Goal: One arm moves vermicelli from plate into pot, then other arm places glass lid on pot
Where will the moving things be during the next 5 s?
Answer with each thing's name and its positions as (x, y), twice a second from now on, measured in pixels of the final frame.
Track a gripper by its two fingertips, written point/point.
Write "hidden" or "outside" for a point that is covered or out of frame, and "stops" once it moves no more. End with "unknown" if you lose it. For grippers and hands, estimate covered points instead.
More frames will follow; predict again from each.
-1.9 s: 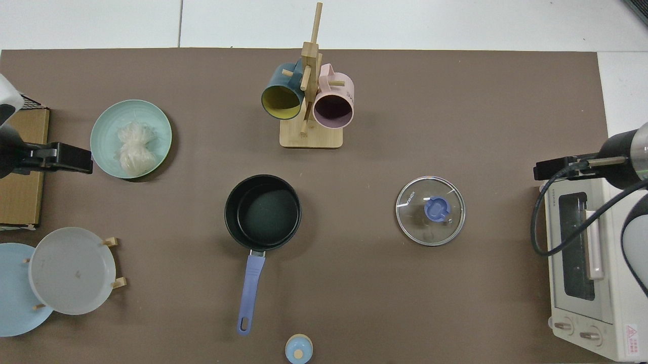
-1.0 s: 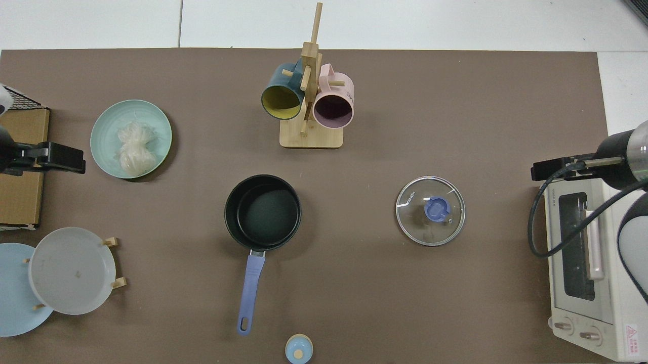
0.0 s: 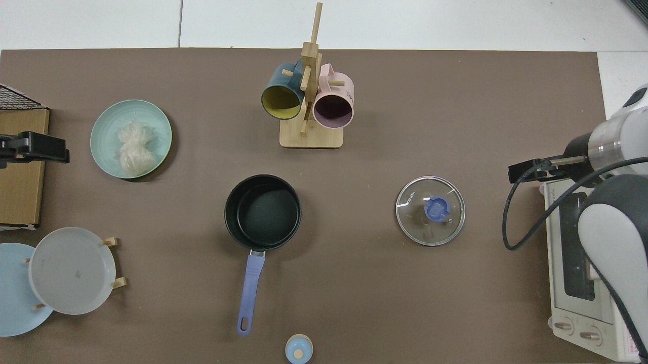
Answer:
white vermicelli bundle: (135, 148) (135, 148) (135, 148) (135, 148) (135, 148) (133, 150) (147, 156) (223, 193) (248, 217) (265, 230) (270, 235)
glass lid with blue knob: (430, 210) (430, 210) (430, 210) (430, 210) (430, 210) (430, 210) (430, 210) (430, 210) (430, 209) (432, 198) (442, 179)
robot's left gripper: (65, 157)/(6, 163) (53, 145)/outside (92, 116)/(48, 124) (128, 121)/(92, 130) (146, 137)/(113, 146) (145, 140)/(126, 145) (143, 129)/(124, 135) (231, 166)/(209, 175) (259, 197)/(240, 205) (279, 217)/(260, 223) (276, 210)/(258, 216)
robot's right gripper: (563, 173)/(514, 178) (542, 171)/(495, 177) (531, 167)/(485, 174) (474, 165)/(430, 171) (460, 185)/(422, 190) (457, 202)/(422, 206) (457, 207)/(422, 215) (451, 211)/(421, 218) (443, 211)/(428, 215) (455, 189)/(437, 193) (451, 181)/(432, 185)

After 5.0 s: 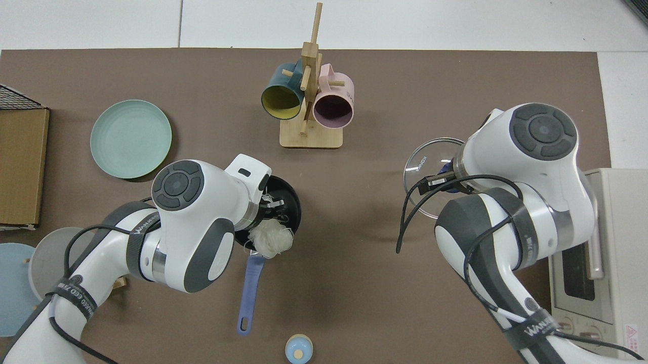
white vermicelli bundle: (270, 237) (270, 222) (270, 217) (270, 216) hidden hidden hidden hidden hidden hidden hidden
glass lid with blue knob: (442, 179) (436, 176) (386, 189) hidden hidden hidden hidden hidden hidden hidden (261, 212)
robot's left gripper: (276, 211)/(259, 217) (275, 196)/(236, 207) (205, 184)/(156, 195) (150, 184)/(99, 194) (105, 184)/(51, 188) (90, 181)/(38, 187) (92, 182)/(39, 186) (95, 182)/(42, 186) (89, 181)/(36, 186) stops
robot's right gripper: (451, 181)/(432, 185) (446, 180)/(427, 184) (398, 196)/(378, 198) (322, 203)/(302, 202) (283, 211)/(264, 209) (272, 214)/(254, 212) (271, 216)/(253, 213) (269, 218)/(251, 215) (271, 220)/(253, 217) (275, 222)/(253, 218) (289, 217)/(250, 209)

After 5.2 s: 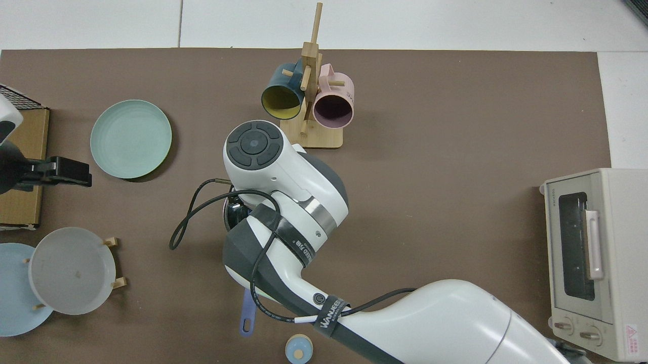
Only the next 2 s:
robot's right gripper: (294, 209)/(254, 199) (308, 189)/(265, 177) (397, 143)/(347, 138) (539, 136)/(484, 131) (606, 170)/(549, 166)

